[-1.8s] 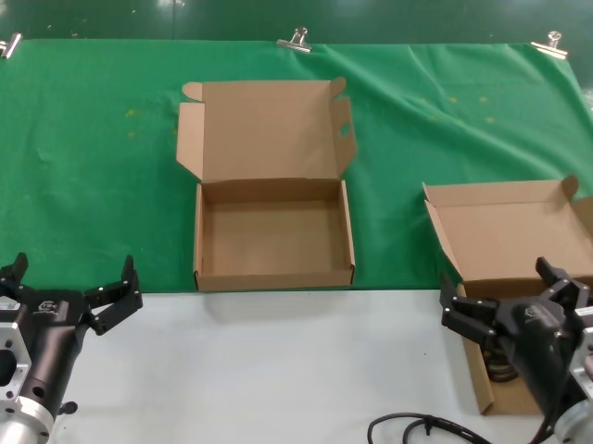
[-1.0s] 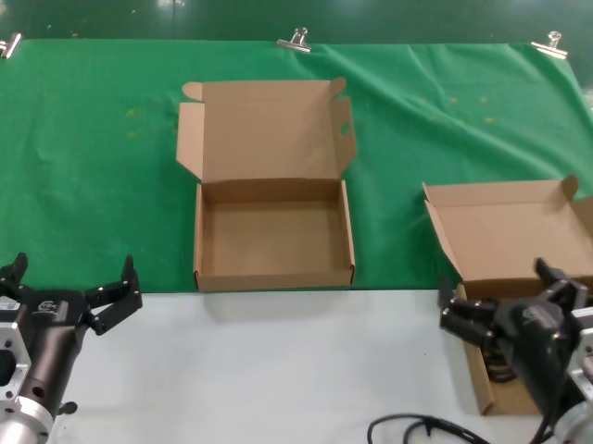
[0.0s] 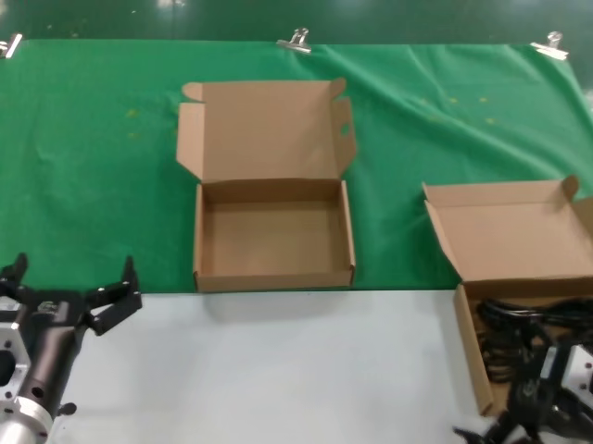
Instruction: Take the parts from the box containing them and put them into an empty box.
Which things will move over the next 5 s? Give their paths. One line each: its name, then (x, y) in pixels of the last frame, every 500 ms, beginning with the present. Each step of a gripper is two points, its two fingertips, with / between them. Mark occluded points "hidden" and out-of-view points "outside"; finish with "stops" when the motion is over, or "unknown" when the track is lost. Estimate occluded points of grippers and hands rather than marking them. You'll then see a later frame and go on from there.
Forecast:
coiled black power cable: (543, 352) (543, 352) (543, 352) (543, 352) (543, 352) (544, 354) (544, 357) (546, 361) (530, 347) (487, 306) (443, 265)
robot's right gripper: (459, 421)/(490, 329) (555, 414)/(550, 319) (561, 383)/(549, 294) (560, 378)/(541, 292) (558, 382)/(537, 297) (557, 381)/(540, 309) (554, 372)/(543, 330) (558, 365)/(554, 348) (557, 351)/(554, 338) (562, 311)/(559, 297) (447, 260)/(445, 247)

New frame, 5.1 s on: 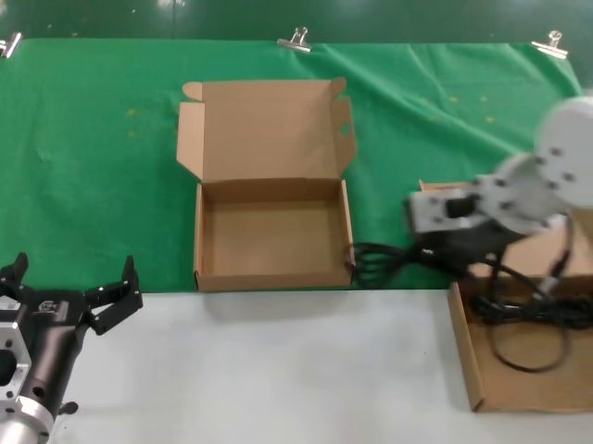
coiled black power cable: (412, 257) (315, 236) (280, 225) (282, 232) stops
robot's right gripper: (418, 254)/(415, 241) (316, 234)/(313, 222) (291, 213)/(288, 201) (290, 212)/(286, 192) (272, 240)/(266, 196) (212, 288)/(225, 212) (203, 287)/(248, 211) (262, 270)/(332, 216) (370, 269)/(454, 241) (444, 278)/(536, 264) (444, 278)/(537, 264)

